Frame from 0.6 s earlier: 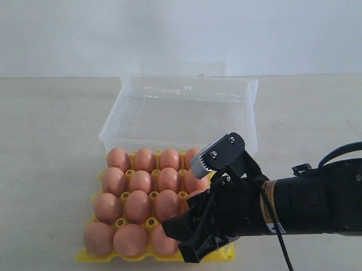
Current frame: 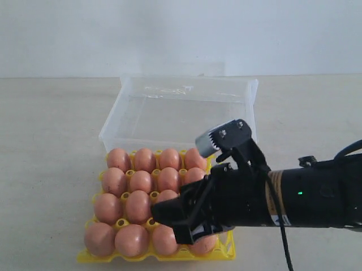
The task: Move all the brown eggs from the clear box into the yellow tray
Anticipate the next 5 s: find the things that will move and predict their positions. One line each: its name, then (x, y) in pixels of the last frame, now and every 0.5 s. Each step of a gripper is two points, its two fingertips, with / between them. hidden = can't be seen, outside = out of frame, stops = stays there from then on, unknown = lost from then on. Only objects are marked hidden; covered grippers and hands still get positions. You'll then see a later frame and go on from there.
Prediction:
robot's right gripper: (154, 215)/(181, 195) (274, 37)/(275, 37) outside outside outside outside outside outside stops

